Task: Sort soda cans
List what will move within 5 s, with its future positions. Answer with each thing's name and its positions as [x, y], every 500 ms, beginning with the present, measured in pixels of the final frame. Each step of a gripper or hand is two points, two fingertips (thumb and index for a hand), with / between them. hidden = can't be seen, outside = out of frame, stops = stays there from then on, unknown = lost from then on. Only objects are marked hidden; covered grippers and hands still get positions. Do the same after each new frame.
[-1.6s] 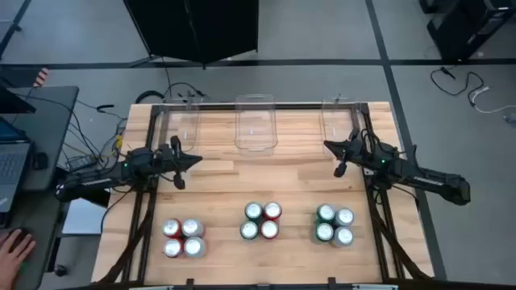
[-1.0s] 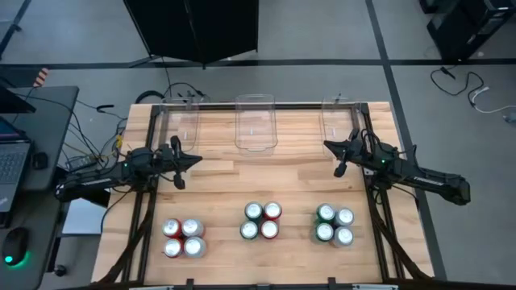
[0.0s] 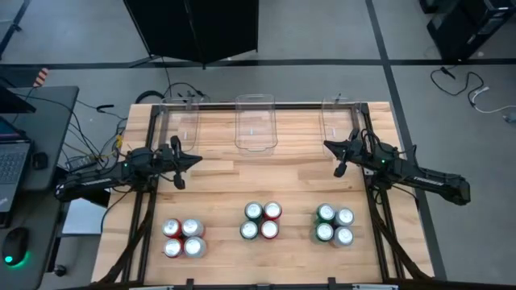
red soda can: [272, 212] [272, 212] [272, 212] [272, 212] [272, 212] [272, 212] [272, 212] [272, 212] [272, 212] [271, 211] [281, 190]
robot's right gripper: [324, 143]/[324, 142] [324, 143]/[324, 142] [324, 143]/[324, 142] [324, 142]/[324, 142] [327, 137]/[327, 137] [315, 155]/[315, 152] [296, 179]/[295, 167] [277, 211]/[275, 195] [272, 220]/[271, 202] [271, 218]/[271, 203] [279, 195]/[285, 181]

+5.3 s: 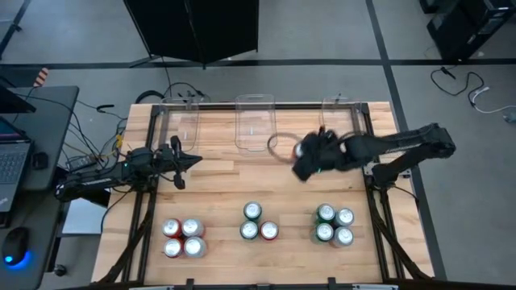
red soda can: [301, 152] hidden hidden [343, 103] [325, 106] [309, 110] [315, 110] stops
clear plastic bin: [343, 126] [343, 126] [343, 126] [343, 126] [330, 126] [317, 125] stops
robot's right gripper: [297, 155]/[308, 144] [327, 109]/[342, 105] [333, 99]/[348, 96] [334, 94]/[348, 92] [317, 99]/[331, 98] [309, 103]/[322, 101] [311, 107]/[325, 105] [311, 106]/[324, 104] [310, 108]/[328, 105] [311, 107]/[329, 98] [286, 164]/[293, 147]

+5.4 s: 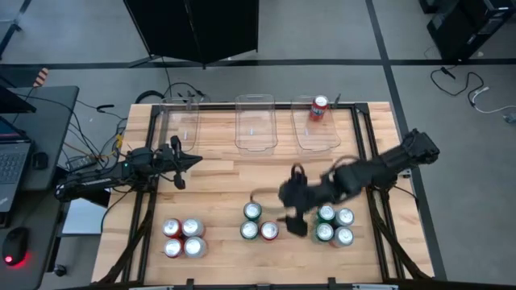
red soda can: [269, 230] [269, 230] [269, 230] [269, 227] [277, 202] hidden [331, 122] [327, 122] stops
robot's right gripper: [276, 222]/[279, 199] [268, 241]/[271, 218] [267, 243]/[269, 220] [268, 239]/[270, 223] [275, 211]/[282, 196] [311, 132]/[325, 124] [316, 119]/[330, 115] [319, 119]/[332, 117] [320, 120]/[333, 119] [317, 118]/[334, 115] [301, 127]/[313, 119]

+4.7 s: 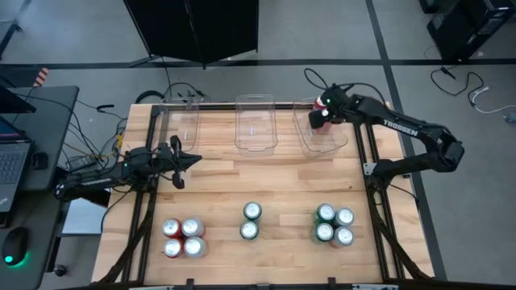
green soda can: [324, 214] [324, 214] [324, 214] [324, 214] [324, 214] hidden hidden [287, 170] [269, 128] [268, 109] [275, 108]
robot's right gripper: [315, 118]/[331, 113] [286, 149]/[294, 136] [269, 203]/[270, 186] [301, 212]/[309, 195] [316, 218]/[325, 202] [321, 221]/[329, 203] [320, 220]/[327, 205] [292, 188]/[299, 174] [269, 131]/[275, 117] [268, 112]/[273, 100] [275, 117]/[280, 104]

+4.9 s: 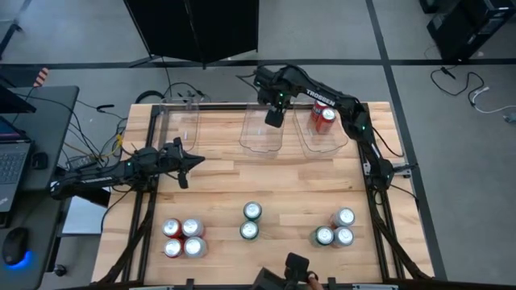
hand on the right: [305, 285]/[311, 275] [307, 271]/[314, 262] [305, 271]/[310, 261] outside outside outside outside outside outside outside outside
robot's right gripper: [275, 119]/[280, 106] [278, 110]/[282, 97] [277, 118]/[281, 106] [277, 116]/[282, 99] [271, 118]/[275, 102] [259, 174]/[259, 163] [254, 207]/[252, 188] [256, 217]/[252, 198] [261, 220]/[259, 200] [293, 243]/[295, 222] [306, 251]/[309, 230]

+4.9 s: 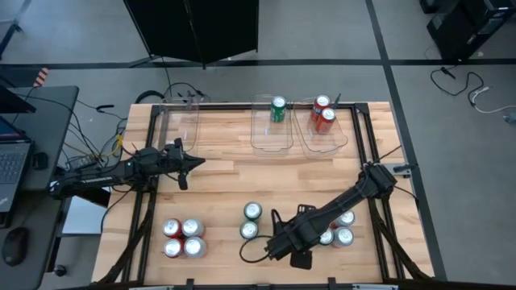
green soda can: [322, 236] [322, 236] hidden hidden hidden hidden [279, 135] [283, 131] [287, 125] [283, 124] [280, 123]
robot's right gripper: [304, 251]/[307, 230] [320, 240]/[324, 218] [323, 244]/[326, 223] [319, 241]/[323, 220] [323, 244]/[326, 224] [311, 224]/[314, 207] [289, 165]/[293, 149] [286, 131]/[290, 117] [292, 142]/[294, 129] [290, 131]/[295, 119] [288, 129]/[293, 117]

